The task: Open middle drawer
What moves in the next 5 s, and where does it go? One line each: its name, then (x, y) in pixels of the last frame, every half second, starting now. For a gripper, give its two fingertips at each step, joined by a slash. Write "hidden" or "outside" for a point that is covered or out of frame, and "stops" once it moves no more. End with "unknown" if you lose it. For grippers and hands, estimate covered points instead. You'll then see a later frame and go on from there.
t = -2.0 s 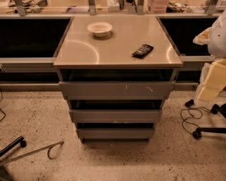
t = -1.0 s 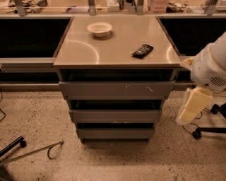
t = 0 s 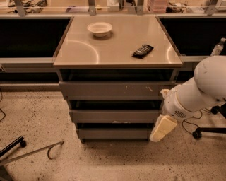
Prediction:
robot gripper: (161, 92)/(153, 140) (159, 101)/(151, 143) (157, 108)/(149, 145) (153, 111)/(147, 145) (153, 114)/(147, 146) (147, 114)/(142, 145) (142, 114)/(136, 145) (141, 110)/(133, 140) (138, 109)/(131, 138) (136, 106)/(128, 135) (135, 107)/(128, 135)

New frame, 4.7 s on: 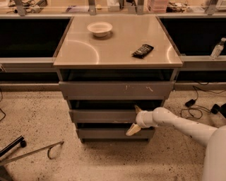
gray drawer: (116, 112) (116, 113) (116, 114) (116, 116) (116, 117) (116, 118) (116, 120) (116, 121) (116, 123) stops
robot gripper: (135, 106)/(127, 134) (134, 107)/(128, 135) (134, 109)/(129, 136) (133, 113)/(130, 139) (133, 115)/(131, 142) (133, 117)/(130, 145) (132, 120)/(131, 148) (131, 123)/(131, 151) (132, 130)/(133, 160) (132, 135)/(134, 166) (132, 130)/(134, 160)

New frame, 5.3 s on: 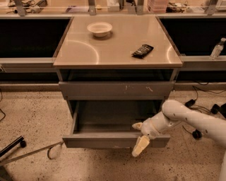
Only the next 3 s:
gray drawer: (116, 125) (116, 125) (116, 126) (116, 129) (116, 131) (116, 133) (116, 136)
robot gripper: (133, 126)/(135, 155) (131, 130)/(133, 158) (131, 134)/(133, 162) (131, 138)/(133, 166) (131, 141)/(133, 170) (129, 145)/(133, 174) (128, 148)/(133, 178)

